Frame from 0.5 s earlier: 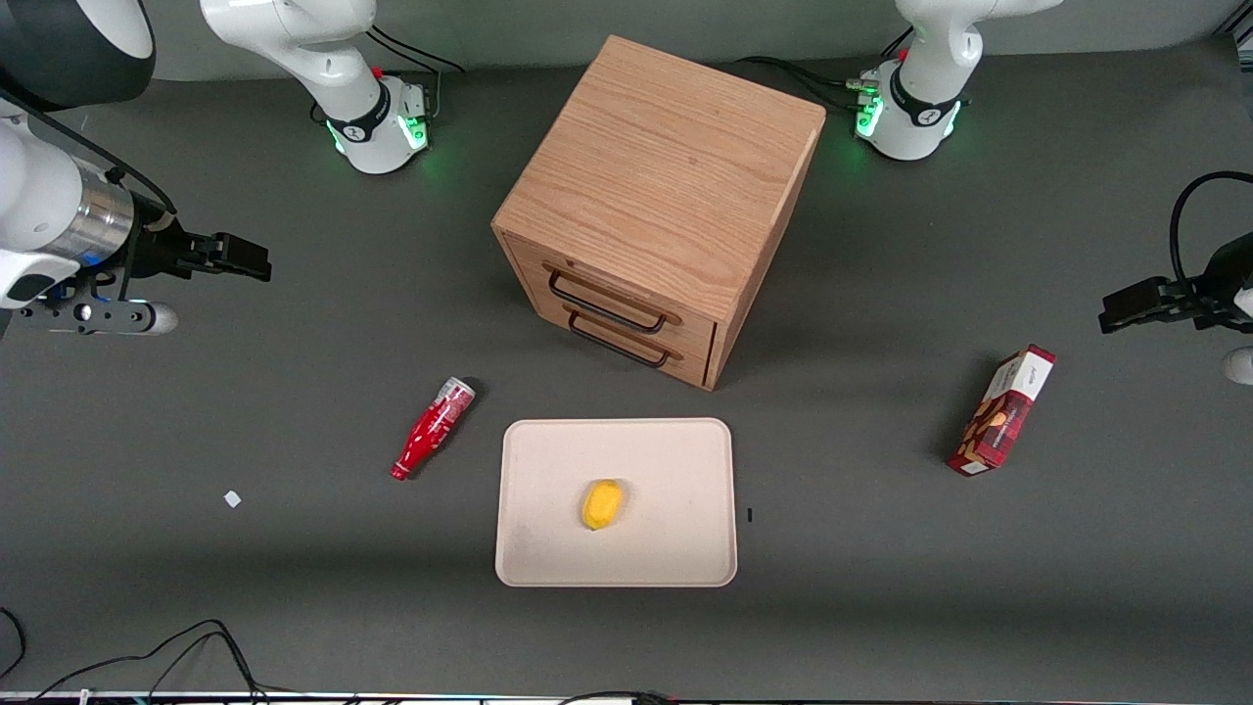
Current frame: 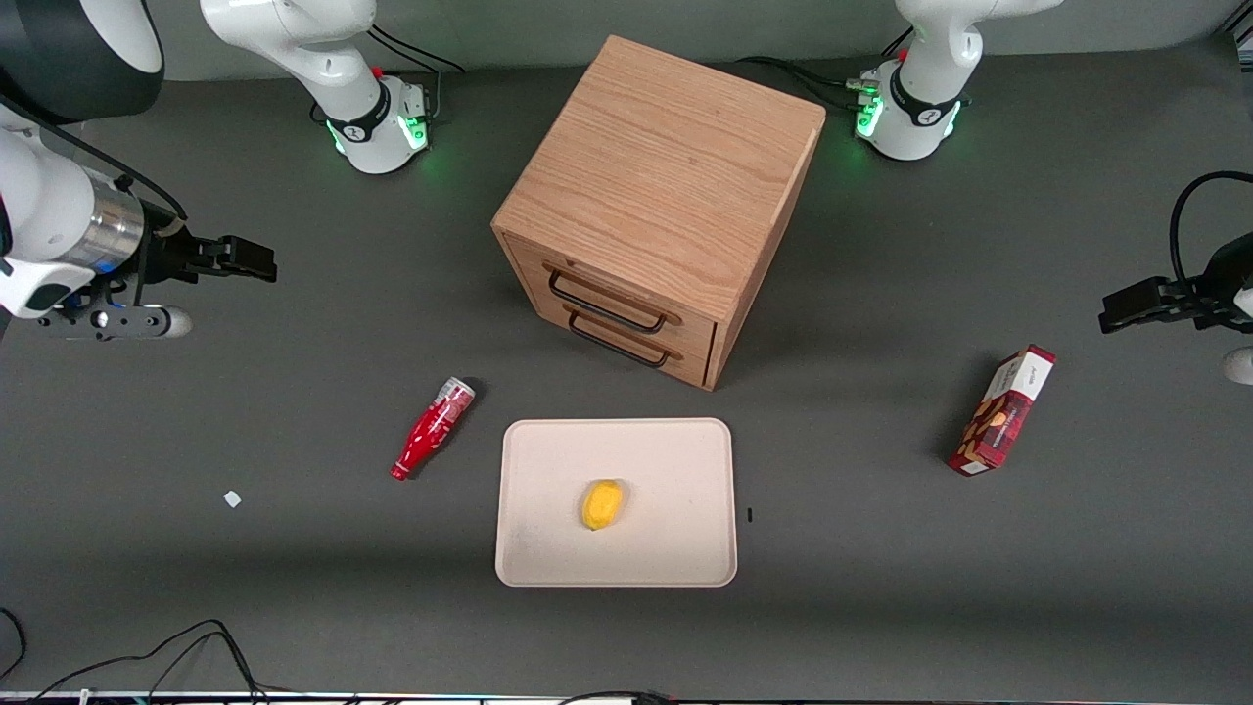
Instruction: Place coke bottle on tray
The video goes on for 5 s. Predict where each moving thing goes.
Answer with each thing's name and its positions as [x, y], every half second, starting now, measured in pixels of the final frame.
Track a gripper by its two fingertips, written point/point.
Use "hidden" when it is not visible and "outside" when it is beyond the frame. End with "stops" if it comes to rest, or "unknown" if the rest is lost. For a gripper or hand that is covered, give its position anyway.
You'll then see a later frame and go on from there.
red coke bottle: [435, 427] [435, 427] [435, 427] [435, 427] [435, 427] [435, 427] [435, 427] [436, 431] [422, 427] [378, 409] [365, 409]
gripper: [201, 275]/[273, 274] [257, 324]/[323, 331] [330, 368]/[383, 388] [369, 395]/[412, 422] [400, 406]/[438, 435] [420, 411]/[458, 439] [423, 411]/[461, 438] [433, 420]/[455, 435] [427, 425]/[449, 441] [373, 386]/[401, 405] [335, 389]/[366, 408]

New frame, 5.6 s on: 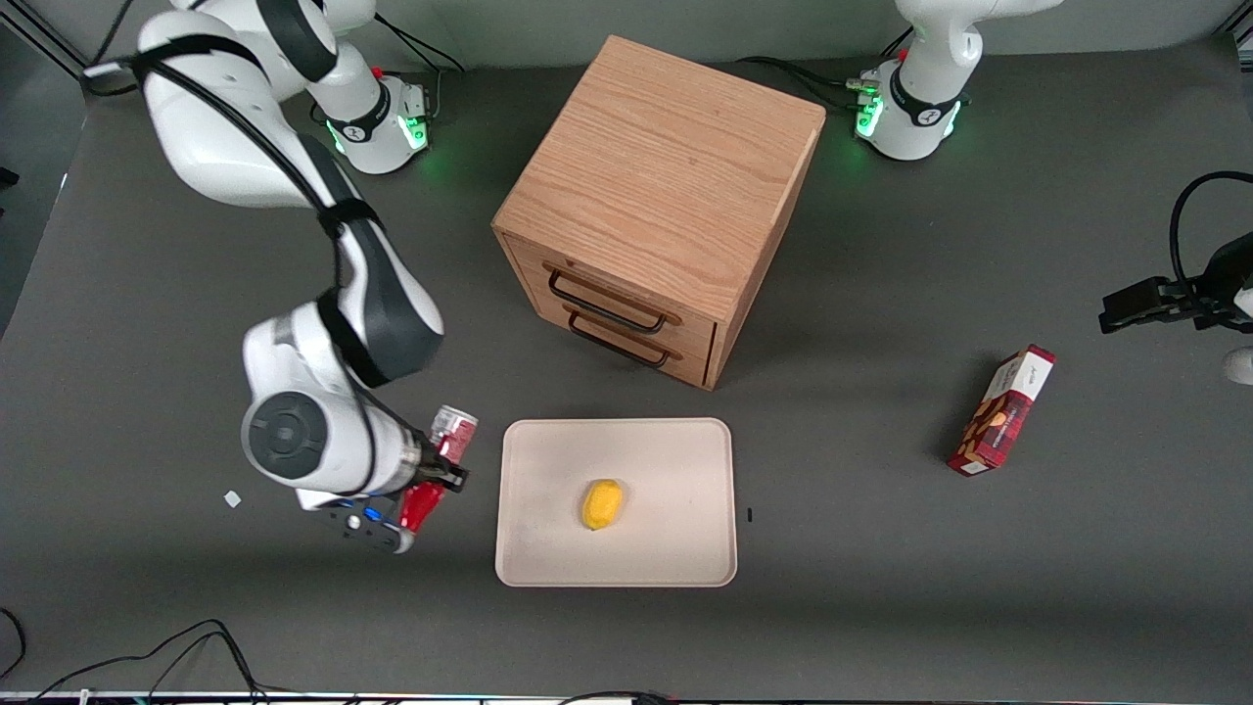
red coke bottle: [433, 476] [495, 502] [515, 510] [522, 512] [527, 513] [532, 515] [538, 515] [543, 515] [550, 515] [561, 515] [568, 515]
gripper: [425, 457]/[456, 472] [485, 495]/[517, 500] [505, 500]/[536, 501] [506, 504]/[536, 505] [495, 509]/[548, 511] [495, 510]/[548, 511] [482, 512]/[536, 516] [406, 476]/[466, 482] [307, 386]/[371, 386] [266, 323]/[332, 323] [240, 305]/[306, 305]

